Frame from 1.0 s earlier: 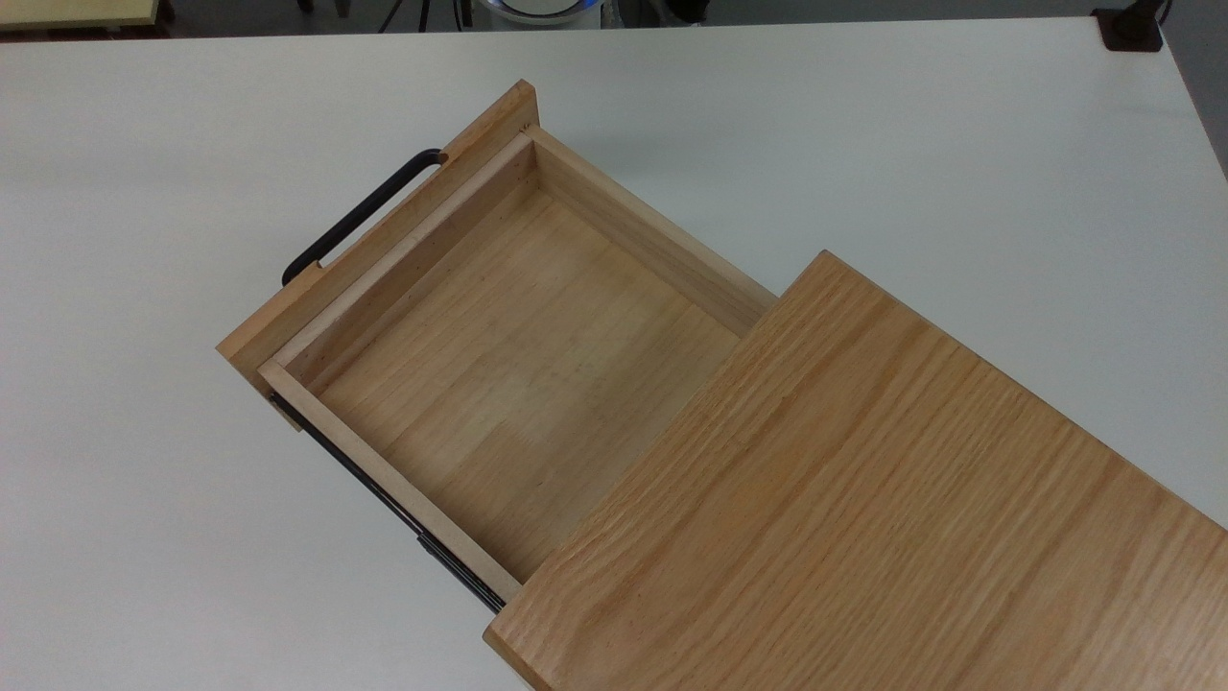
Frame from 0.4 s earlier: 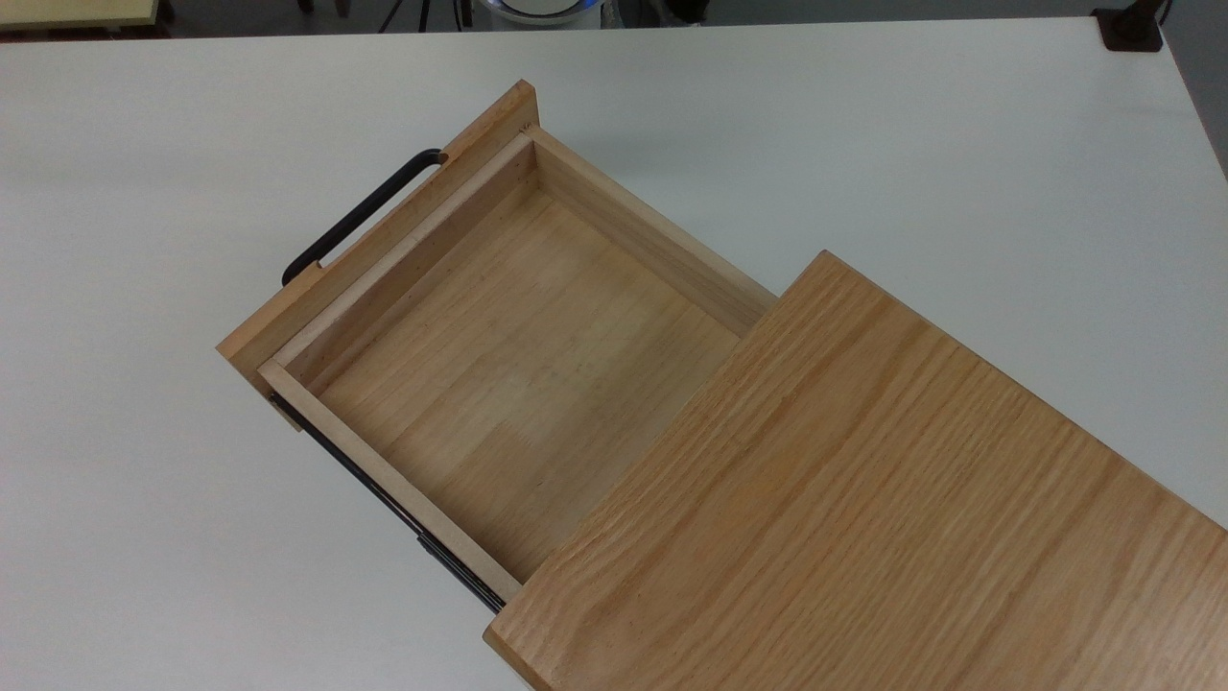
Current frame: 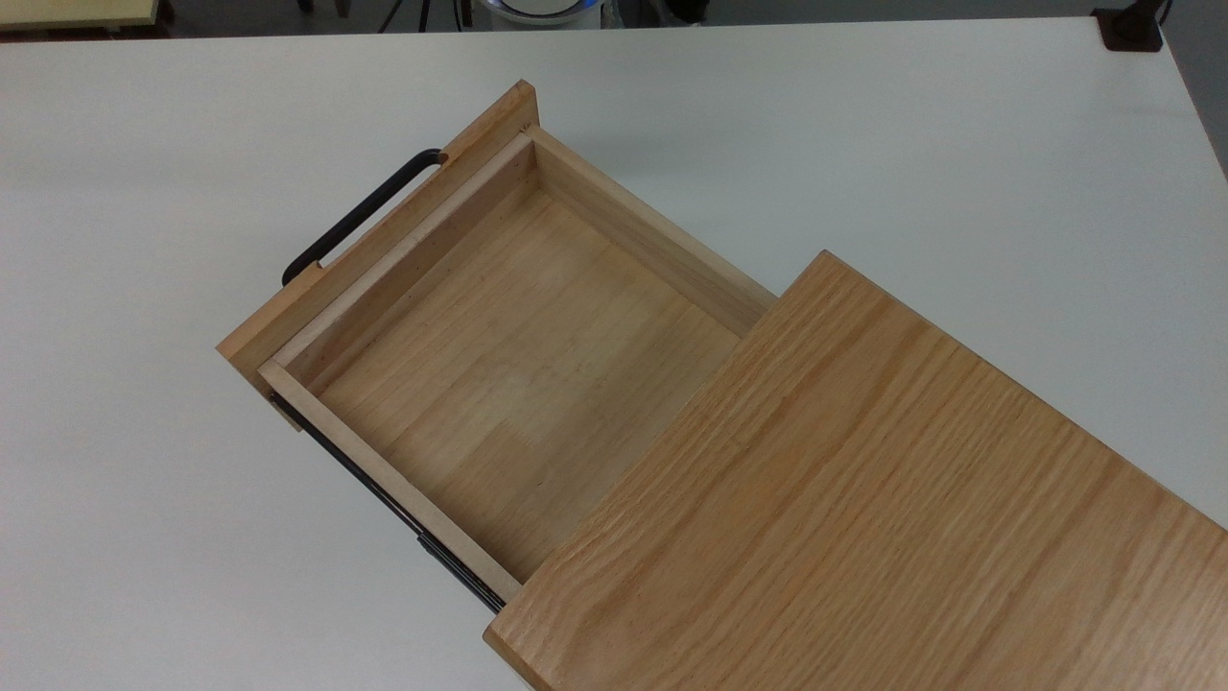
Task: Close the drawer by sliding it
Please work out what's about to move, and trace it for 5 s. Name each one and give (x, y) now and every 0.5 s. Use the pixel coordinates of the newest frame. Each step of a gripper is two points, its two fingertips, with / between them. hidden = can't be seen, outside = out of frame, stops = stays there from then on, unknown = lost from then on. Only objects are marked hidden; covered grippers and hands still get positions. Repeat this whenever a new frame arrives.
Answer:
wooden drawer with black handle: (531, 361) (531, 361) (531, 361) (531, 361) (531, 361) (546, 372) (593, 410) (664, 465) (727, 515) (785, 562) (813, 585)
black two-finger gripper: (343, 13)/(468, 21) (321, 30)/(444, 12) (276, 70)/(379, 44) (298, 121)/(323, 87) (320, 177)/(330, 165) (365, 230)/(375, 225) (417, 279)/(426, 274) (482, 321)/(491, 315) (536, 367)/(547, 361) (591, 403)/(603, 397) (617, 417)/(629, 411)

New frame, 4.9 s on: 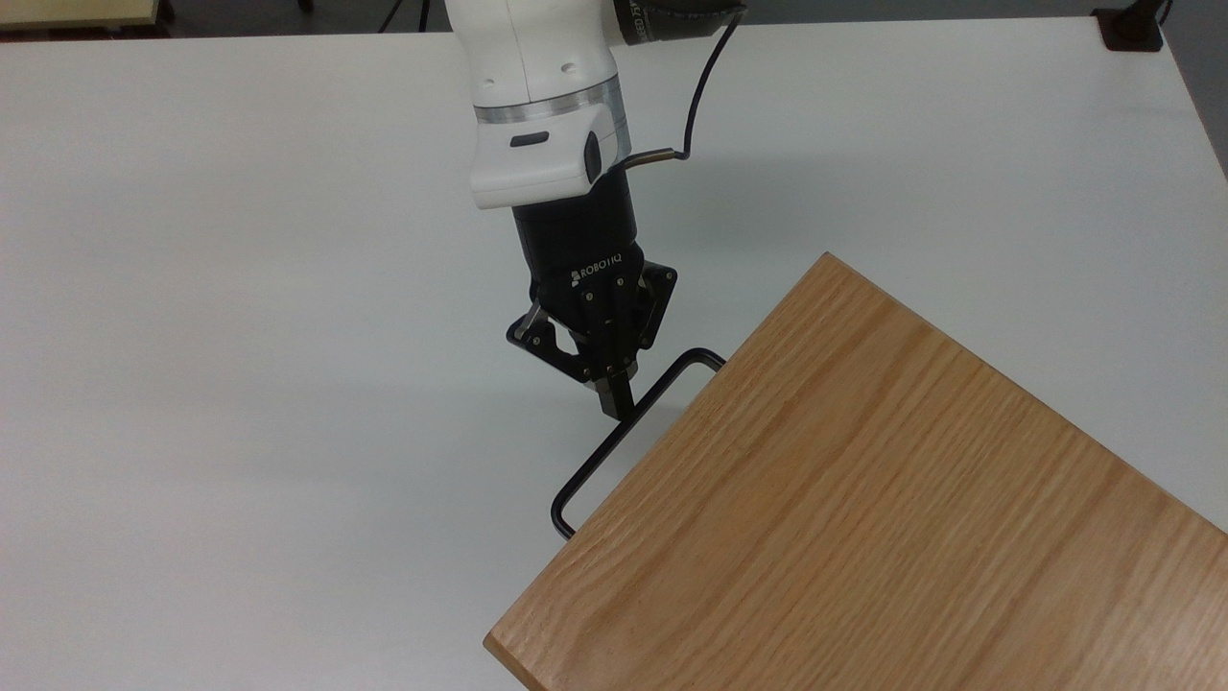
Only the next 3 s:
black two-finger gripper: (620, 420)/(631, 415) (598, 388)/(609, 382) (514, 249)/(525, 245) (455, 92)/(464, 90) (458, 68)/(468, 66) (423, 66)/(464, 63) (372, 56)/(495, 46)

